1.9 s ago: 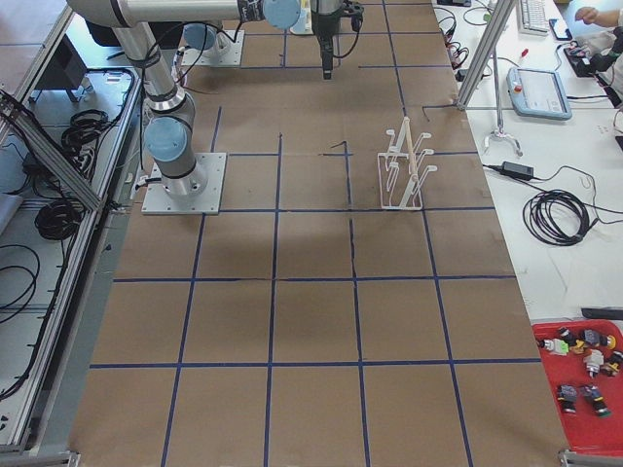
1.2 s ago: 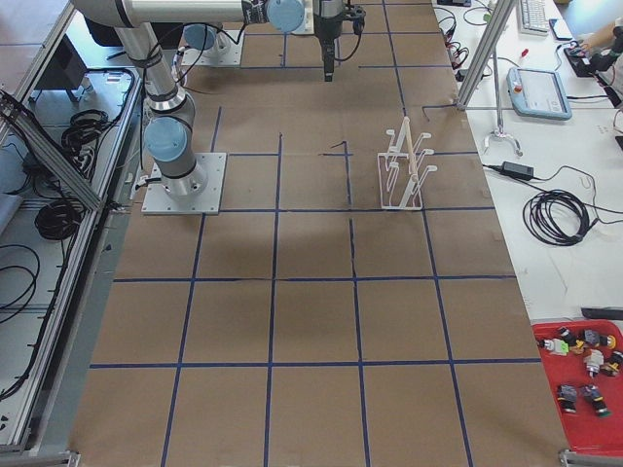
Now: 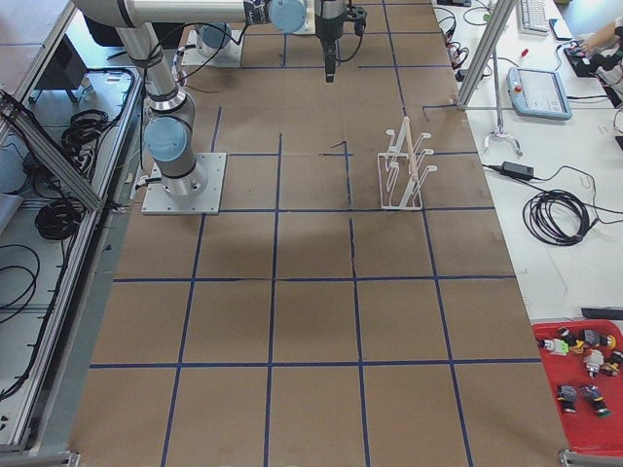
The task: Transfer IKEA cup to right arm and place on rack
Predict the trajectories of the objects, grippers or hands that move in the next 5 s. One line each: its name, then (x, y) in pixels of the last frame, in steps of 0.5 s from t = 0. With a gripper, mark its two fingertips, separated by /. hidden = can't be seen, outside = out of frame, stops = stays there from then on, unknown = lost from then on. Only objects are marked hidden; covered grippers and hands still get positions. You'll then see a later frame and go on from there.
robot's left gripper: outside outside outside/(330, 9) (331, 10)/(331, 20) (327, 12)/(328, 22) (328, 15)/(329, 22) (330, 18)/(330, 18) (336, 2)/(336, 3) outside outside outside
robot's right gripper: (328, 63)/(329, 82) (329, 66)/(330, 84) (329, 66)/(330, 84) (329, 66)/(330, 84) (343, 66)/(344, 84) (355, 55)/(358, 77) (357, 33)/(359, 60) (360, 18)/(356, 47) (352, 13)/(346, 43) stops

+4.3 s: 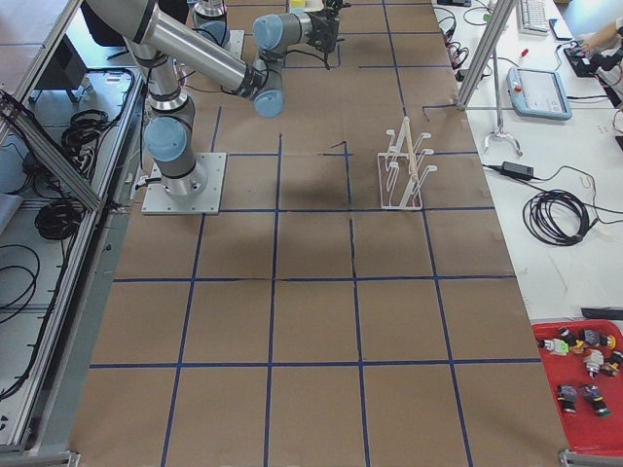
white cup: hidden hidden hidden (386, 6) (379, 20) (374, 27) (371, 32) (367, 36) stops
robot's left gripper: outside outside outside (375, 6)/(375, 7) (369, 20)/(368, 20) (359, 31)/(359, 31) (356, 33)/(356, 34) stops
robot's right gripper: (350, 8)/(344, 38) (353, 11)/(348, 39) (354, 14)/(349, 41) (357, 18)/(349, 44) (358, 22)/(348, 46) (358, 29)/(346, 51) (366, 35)/(353, 57) (373, 40)/(359, 60) (375, 34)/(361, 55) stops

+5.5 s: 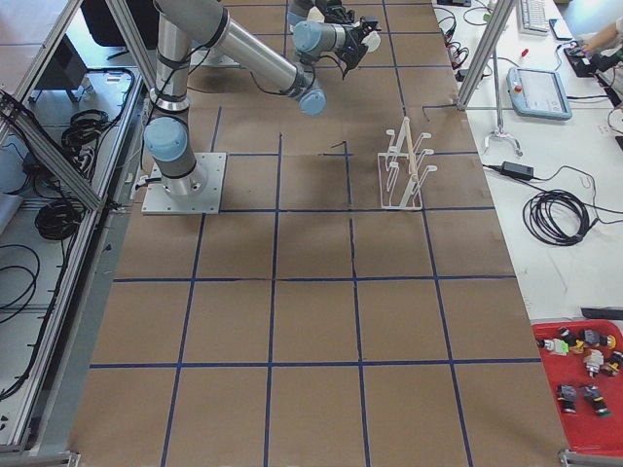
white cup: (367, 36) (367, 36) (367, 36) (367, 36) (374, 41) (380, 46) (399, 57) (419, 69) (432, 93) (437, 114) (434, 117)
robot's left gripper: (355, 34)/(355, 34) (355, 34)/(355, 34) (356, 34)/(355, 34) (361, 30)/(354, 32) (368, 19)/(353, 23) (379, 2)/(367, 6) outside outside outside outside outside
robot's right gripper: (379, 31)/(365, 52) (380, 34)/(368, 52) (379, 35)/(369, 50) (379, 34)/(369, 49) (379, 34)/(369, 49) (390, 40)/(380, 56) (412, 44)/(408, 65) (429, 58)/(431, 78) (450, 82)/(455, 98) (446, 102)/(451, 117) (440, 109)/(445, 123)

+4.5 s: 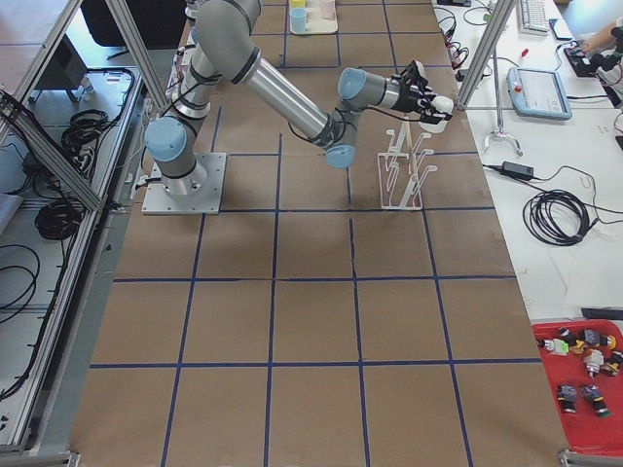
white cup: (437, 114) (434, 117) (431, 121) (429, 126) (426, 136) (424, 143) stops
light blue cup: (298, 19) (298, 19) (298, 19) (298, 19) (298, 19) (299, 18) (302, 13) (306, 8) hidden hidden hidden
robot's left gripper: outside outside outside/(304, 1) (302, 8)/(303, 19) (303, 15)/(303, 25) (300, 15)/(300, 26) (299, 18)/(300, 23) (305, 12)/(305, 12) outside outside outside
robot's right gripper: (446, 102)/(451, 117) (440, 109)/(445, 123) (441, 110)/(447, 124) (437, 113)/(442, 127) (433, 108)/(440, 127) (434, 85)/(442, 103) (417, 49)/(426, 69) (393, 33)/(395, 61) (381, 28)/(376, 59) (381, 25)/(370, 52) (381, 26)/(370, 52)

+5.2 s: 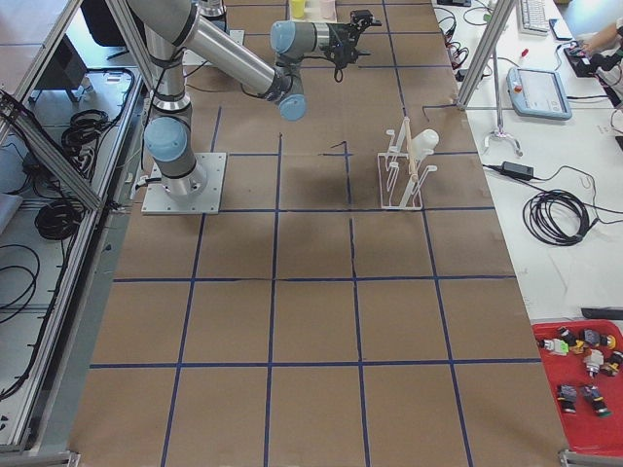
robot's left gripper: outside outside (368, 8)/(367, 8) (357, 22)/(356, 22) (353, 24)/(352, 24) stops
robot's right gripper: (381, 26)/(370, 52) (380, 26)/(370, 52) (376, 22)/(366, 48) (369, 17)/(358, 42) (367, 22)/(355, 44) (371, 24)/(357, 44) (375, 20)/(361, 41) (375, 19)/(362, 40) (376, 19)/(363, 39) stops

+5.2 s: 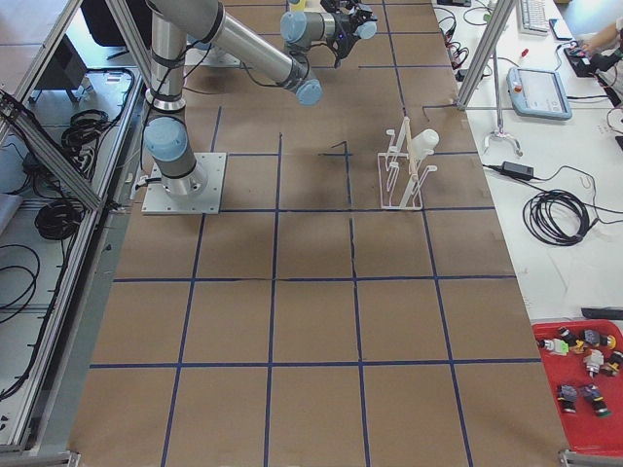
light blue cup: (363, 25) (364, 26) (375, 34) (389, 48) (403, 64) (419, 94) (435, 124) (448, 152) (442, 161) (435, 169) (429, 177)
robot's left gripper: (360, 21)/(348, 23) (367, 8)/(348, 11) outside/(363, 1) outside outside outside outside stops
robot's right gripper: (376, 21)/(366, 36) (377, 22)/(367, 37) (388, 31)/(378, 46) (401, 42)/(395, 62) (411, 55)/(410, 76) (433, 82)/(435, 101) (459, 112)/(462, 130) (458, 141)/(461, 160) (450, 149)/(453, 167) (443, 153)/(446, 172) (446, 146)/(450, 171)

